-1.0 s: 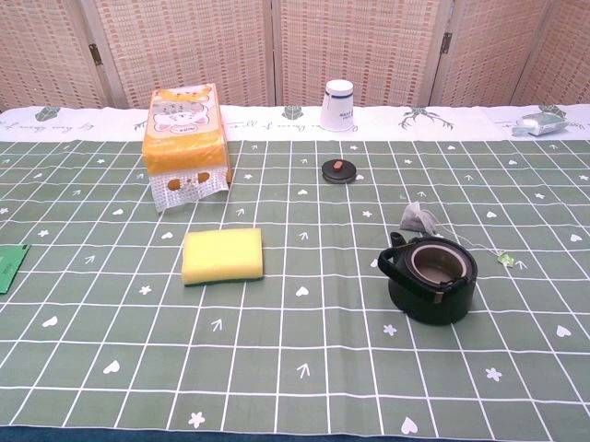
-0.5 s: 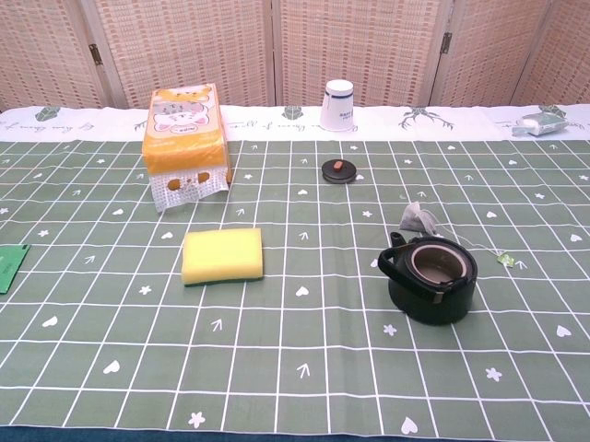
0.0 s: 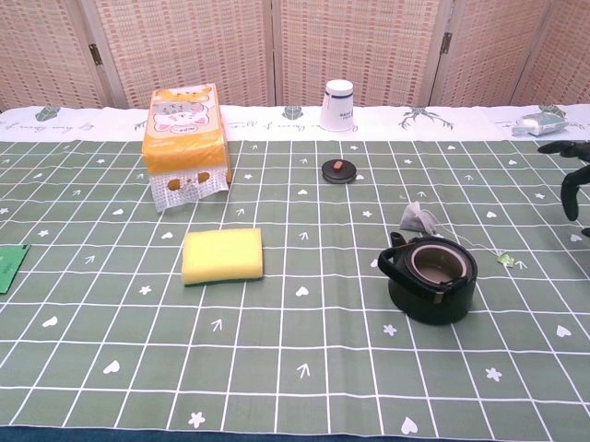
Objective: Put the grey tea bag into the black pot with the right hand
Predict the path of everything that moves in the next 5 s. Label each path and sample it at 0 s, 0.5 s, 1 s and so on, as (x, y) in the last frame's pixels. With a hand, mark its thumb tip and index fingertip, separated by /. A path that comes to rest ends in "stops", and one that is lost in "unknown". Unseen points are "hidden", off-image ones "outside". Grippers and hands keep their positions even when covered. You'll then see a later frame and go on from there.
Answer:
grey tea bag: (418, 220) (418, 220) (418, 220) (418, 220) (418, 220) (418, 220) (418, 220) (418, 220) (436, 225) (430, 218) (381, 203)
right robot hand: (582, 231)/(572, 218) (517, 252)/(505, 240) (511, 261)/(499, 250) (507, 263)/(496, 253) (506, 263)/(505, 255) (504, 263)/(506, 257) (501, 256)/(504, 249) (495, 208)/(500, 201) (481, 137)/(488, 128) (457, 89)/(465, 80) (440, 76)/(448, 67)

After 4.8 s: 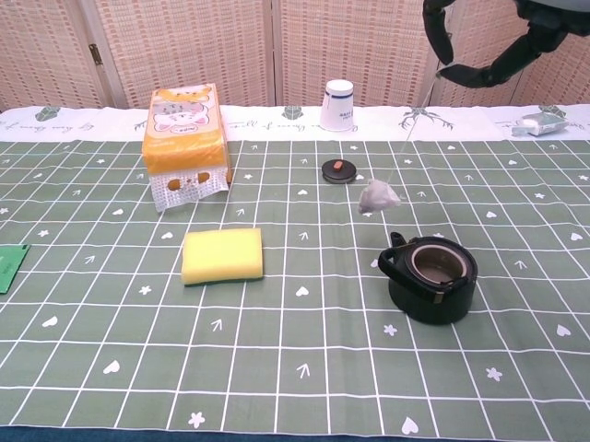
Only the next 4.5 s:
grey tea bag: (378, 196) (387, 213) (398, 226) (412, 226) (423, 239) (445, 254) (445, 263) (439, 271) (444, 275) (444, 275)
right robot hand: (440, 72)/(448, 63) (441, 83)/(449, 73) (442, 94)/(450, 84) (450, 108)/(458, 98) (475, 115)/(483, 105) (492, 121)/(500, 111) (497, 147)/(503, 137) (518, 186)/(523, 177) (559, 234)/(536, 199) (580, 264)/(511, 192)

